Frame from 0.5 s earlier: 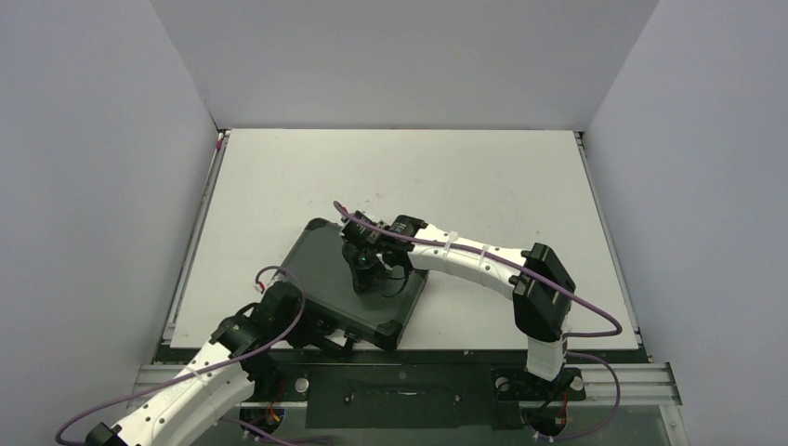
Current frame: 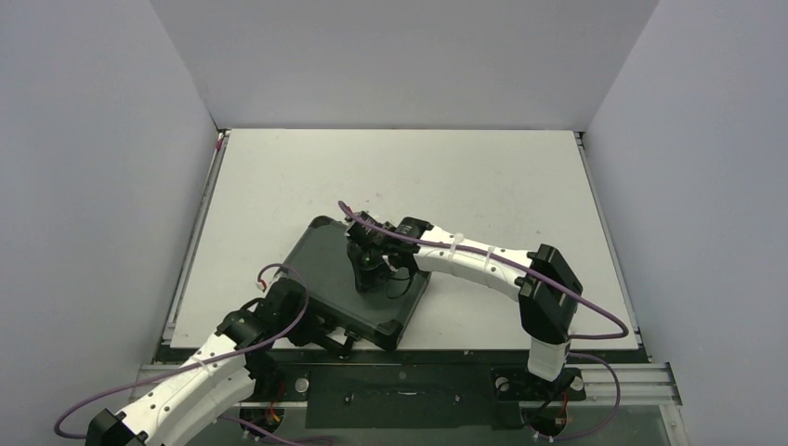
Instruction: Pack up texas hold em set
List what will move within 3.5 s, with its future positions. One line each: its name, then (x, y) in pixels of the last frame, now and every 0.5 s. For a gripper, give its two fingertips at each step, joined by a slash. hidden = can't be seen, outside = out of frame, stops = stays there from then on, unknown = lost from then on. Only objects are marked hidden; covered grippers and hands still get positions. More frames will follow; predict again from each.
robot's left gripper: (328, 330)/(328, 330) (329, 328)/(329, 328) (328, 322)/(328, 322) (311, 318)/(311, 318) (300, 303)/(311, 295) (284, 280)/(313, 268) (269, 244)/(303, 235) (256, 233)/(292, 226)
robot's right gripper: (358, 290)/(361, 290) (360, 289)/(363, 288) (363, 288)/(366, 287) (379, 290)/(385, 288) (375, 274)/(399, 266) (400, 246)/(434, 237) (436, 235)/(471, 232) (456, 213)/(492, 216)

